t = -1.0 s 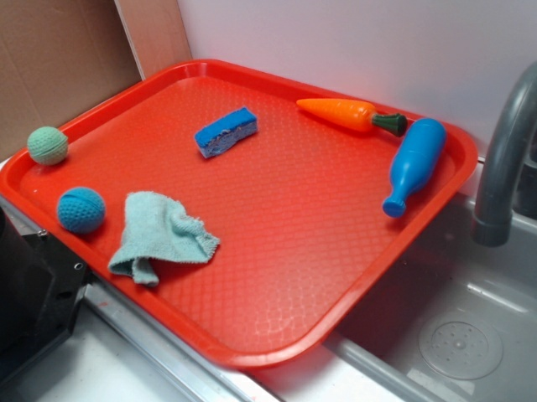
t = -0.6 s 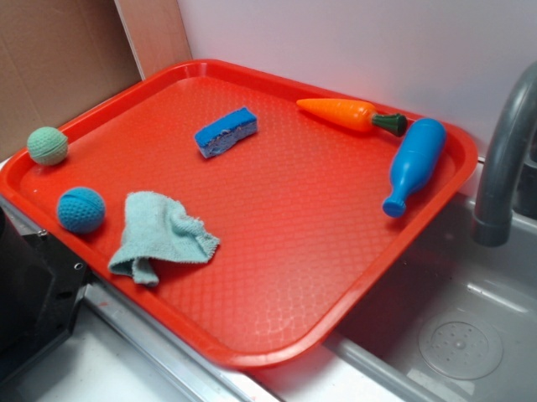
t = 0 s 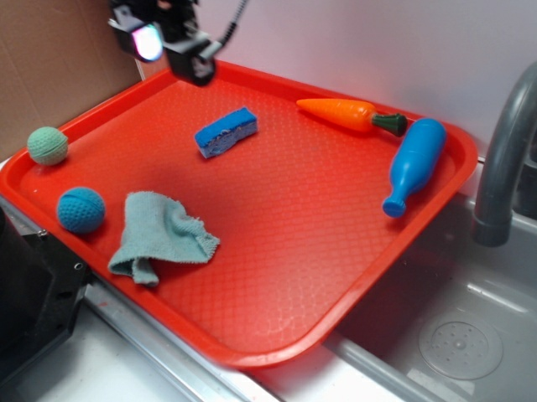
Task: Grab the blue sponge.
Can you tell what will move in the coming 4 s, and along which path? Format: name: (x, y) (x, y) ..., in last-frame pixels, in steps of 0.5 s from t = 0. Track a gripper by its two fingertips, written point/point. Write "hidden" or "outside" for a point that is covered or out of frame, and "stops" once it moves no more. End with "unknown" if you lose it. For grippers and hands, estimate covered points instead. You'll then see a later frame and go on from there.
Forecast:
blue sponge: (226, 132) (226, 132) (226, 132) (226, 132) (226, 132) (226, 132) (225, 132) (223, 130) (186, 103)
robot's right gripper: (158, 66)/(201, 83) (218, 131)/(255, 154) (216, 131)/(241, 147) (150, 61)/(162, 66) (111, 19)/(127, 26) (179, 56)/(215, 75) (218, 120)/(253, 141) (221, 131)/(253, 150) (191, 106)/(212, 117)

